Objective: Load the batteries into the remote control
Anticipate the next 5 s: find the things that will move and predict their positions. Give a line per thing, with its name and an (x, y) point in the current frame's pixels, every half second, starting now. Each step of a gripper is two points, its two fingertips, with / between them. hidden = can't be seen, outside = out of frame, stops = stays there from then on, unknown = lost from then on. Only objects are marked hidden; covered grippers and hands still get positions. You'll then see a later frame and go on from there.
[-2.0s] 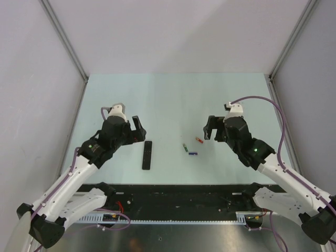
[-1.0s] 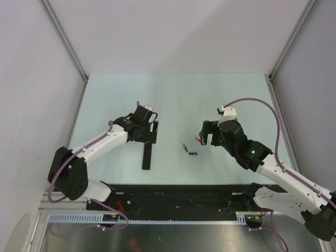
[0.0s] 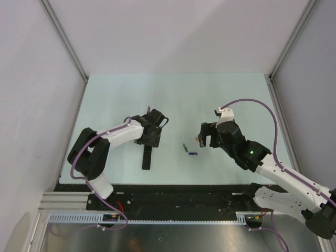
black remote control: (147, 155) (147, 155) (149, 153) (156, 145) (171, 126) (176, 123) (174, 125) (171, 126) (170, 126) (168, 122) (167, 119)
robot's left gripper: (141, 143)/(153, 146) (143, 147)/(154, 148) (146, 147)/(153, 148) (155, 133)/(161, 134) (171, 114)/(176, 115) (178, 108)/(179, 111) (175, 115)/(173, 120) (174, 113)/(172, 118) (173, 113)/(171, 117) (169, 106)/(168, 110) (168, 104)/(167, 108)
robot's right gripper: (199, 136)/(217, 133) (199, 136)/(217, 133) (199, 136)/(217, 133) (197, 136)/(215, 133) (192, 131)/(205, 128) (195, 125)/(200, 120) (191, 126)/(185, 123) (179, 129)/(186, 119) (170, 136)/(180, 127) (171, 135)/(180, 123) (163, 131)/(172, 121)

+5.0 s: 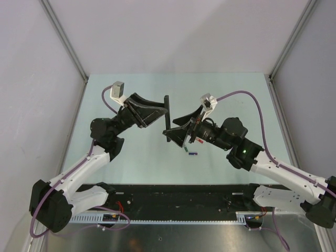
black remote control: (167, 119) (167, 127) (167, 160) (167, 174) (167, 174) (167, 174) (169, 172) (172, 151) (176, 141) (175, 137) (175, 134)
robot's left gripper: (168, 104)/(167, 108) (168, 104)/(167, 108) (169, 104)/(167, 111) (159, 109)/(162, 111) (136, 117)/(144, 117) (137, 125)/(146, 123) (137, 126)/(146, 123) (142, 124)/(152, 119) (163, 124)/(171, 122) (172, 127)/(176, 126) (175, 123)/(179, 123)
robot's right gripper: (163, 131)/(173, 121) (164, 131)/(169, 124) (171, 133)/(175, 127) (171, 139)/(182, 134) (162, 175)/(175, 165) (164, 181)/(174, 171) (168, 177)/(171, 173) (174, 150)/(180, 147) (177, 145)/(183, 142) (174, 139)/(180, 136) (173, 140)/(179, 137)

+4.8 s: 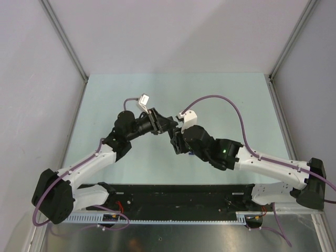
black remote control: (175, 134) (175, 134) (174, 130) (172, 124) (173, 125) (174, 124) (174, 124) (174, 124) (174, 124) (175, 124) (174, 121)
robot's left gripper: (175, 123)/(178, 123) (177, 124)/(178, 124) (175, 121)/(176, 120) (174, 112)/(175, 112) (177, 114)/(177, 113) (177, 112)/(177, 111) (177, 112)/(177, 111) (177, 112)/(178, 112) (178, 112)/(179, 111) (179, 111)/(179, 111) (177, 107)/(177, 106)
robot's right gripper: (173, 140)/(179, 137) (173, 140)/(179, 137) (170, 139)/(186, 132) (180, 127)/(191, 127) (173, 129)/(178, 130) (172, 131)/(174, 131) (172, 132)/(172, 132) (172, 133)/(172, 133) (172, 132)/(173, 133) (172, 134)/(173, 134) (173, 137)/(175, 138)

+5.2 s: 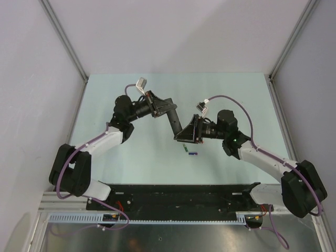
black remote control: (174, 118) (174, 119) (173, 121) (172, 122) (172, 122) (173, 123) (173, 123) (173, 123) (170, 120) (167, 126) (163, 136)
black battery cover: (178, 131) (178, 132) (177, 134) (175, 135) (176, 135) (176, 136) (177, 136) (177, 136) (180, 134) hidden (214, 139)
robot's left gripper: (176, 105)/(176, 105) (175, 108)/(175, 107) (174, 109)/(175, 108) (174, 110)/(174, 109) (174, 110)/(174, 109) (174, 110)/(174, 109) (174, 110)/(175, 110) (174, 110)/(175, 110) (172, 110)/(172, 109) (168, 115)/(169, 115) (166, 125)/(166, 125)
robot's right gripper: (174, 137)/(177, 139) (173, 131)/(184, 130) (172, 137)/(189, 133) (170, 135)/(184, 130) (174, 135)/(181, 133) (174, 136)/(181, 133) (174, 137)/(181, 134) (175, 136)/(182, 133) (177, 132)/(185, 129) (208, 133)/(216, 133) (212, 139)/(219, 139)

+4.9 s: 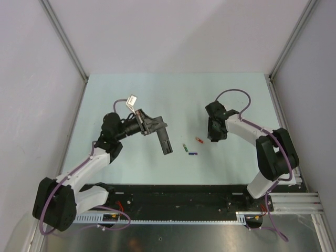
black remote control: (163, 135) (162, 139) (161, 141) (160, 144) (160, 145) stops
robot's left gripper: (166, 124)/(166, 124) (165, 127)/(166, 127) (165, 128)/(166, 128) (164, 133)/(165, 133) (163, 134)/(163, 134) stops
robot's right gripper: (212, 138)/(218, 139) (214, 140)/(220, 141) (211, 136)/(225, 137) (191, 144)/(198, 141) (192, 147)/(199, 144) (198, 136)/(207, 134) (199, 136)/(204, 135) (197, 137)/(204, 136) (198, 141)/(204, 139) (198, 142)/(202, 141) (197, 143)/(201, 142)

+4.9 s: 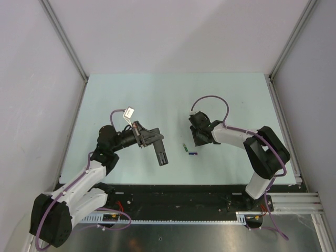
black remote control: (159, 147) (159, 147) (159, 146) (160, 144) (163, 140) (166, 135) stops
robot's left gripper: (163, 135)/(163, 136) (163, 135)/(163, 136) (163, 135)/(163, 136) (162, 133)/(163, 133) (167, 127)/(168, 127) (168, 124)/(169, 124) stops
robot's right gripper: (197, 143)/(201, 142) (198, 142)/(202, 142) (201, 143)/(201, 143) (197, 139)/(197, 139) (184, 147)/(184, 147) (176, 151)/(176, 151) (177, 151)/(177, 151) (177, 151)/(177, 151) (176, 148)/(176, 148) stops

